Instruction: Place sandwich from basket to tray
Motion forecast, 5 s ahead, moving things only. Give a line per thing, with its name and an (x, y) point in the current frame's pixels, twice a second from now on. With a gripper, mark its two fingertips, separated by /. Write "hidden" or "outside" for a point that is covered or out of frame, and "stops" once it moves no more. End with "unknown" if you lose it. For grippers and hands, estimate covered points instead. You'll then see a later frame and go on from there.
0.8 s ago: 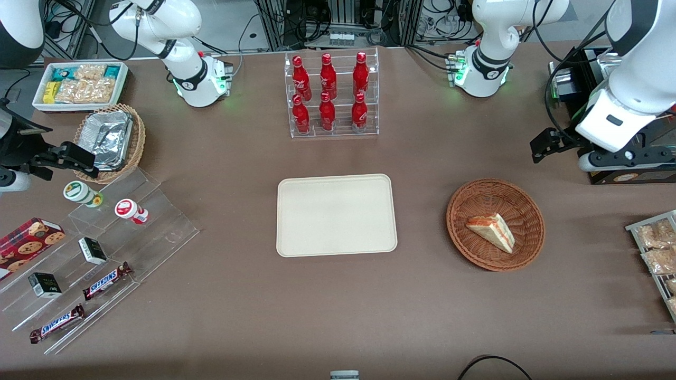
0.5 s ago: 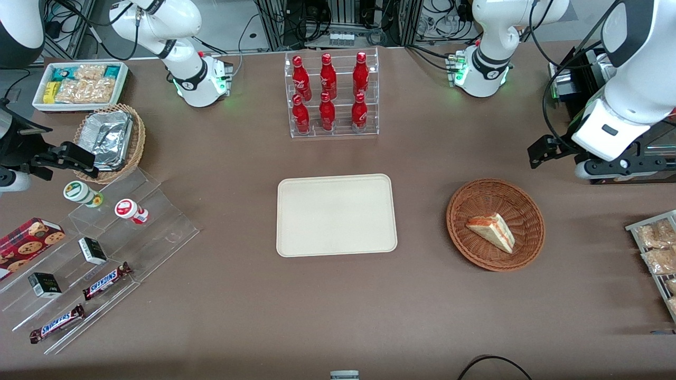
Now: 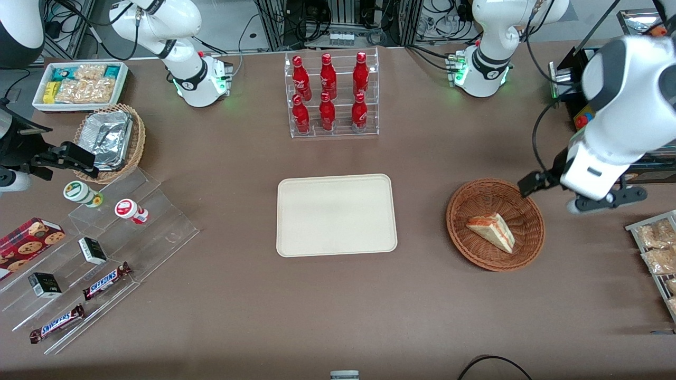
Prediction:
triangular sandwich: (492, 231) (492, 231) (492, 231) (492, 231) (492, 233) (495, 232) (451, 224) (407, 215) (363, 212) (343, 204) (340, 204)
gripper: (524, 194)/(561, 186) (505, 223)/(528, 204) (495, 233)/(510, 210) (485, 231)/(500, 209) (486, 230)/(495, 218) (497, 227)/(502, 220) (463, 217)/(468, 213) (397, 197)/(402, 195) (359, 197)/(364, 196) (342, 190)/(346, 190) (335, 189)/(340, 189)

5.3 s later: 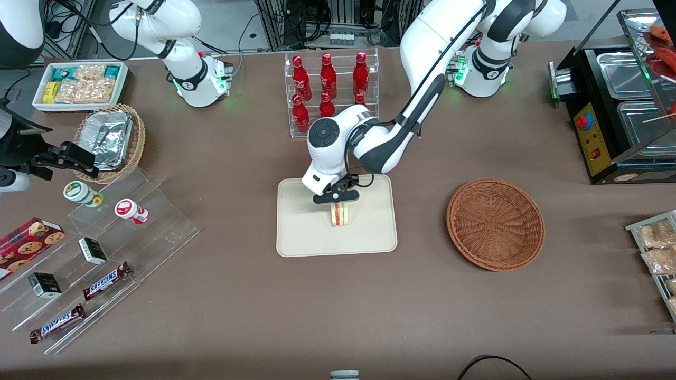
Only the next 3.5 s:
gripper: (337, 193)/(342, 192) (334, 195)/(345, 194) (323, 195)/(352, 189) (363, 198)/(395, 185) (434, 192)/(469, 177) (511, 174)/(551, 163) (551, 140)/(594, 135) (563, 146)/(606, 141)

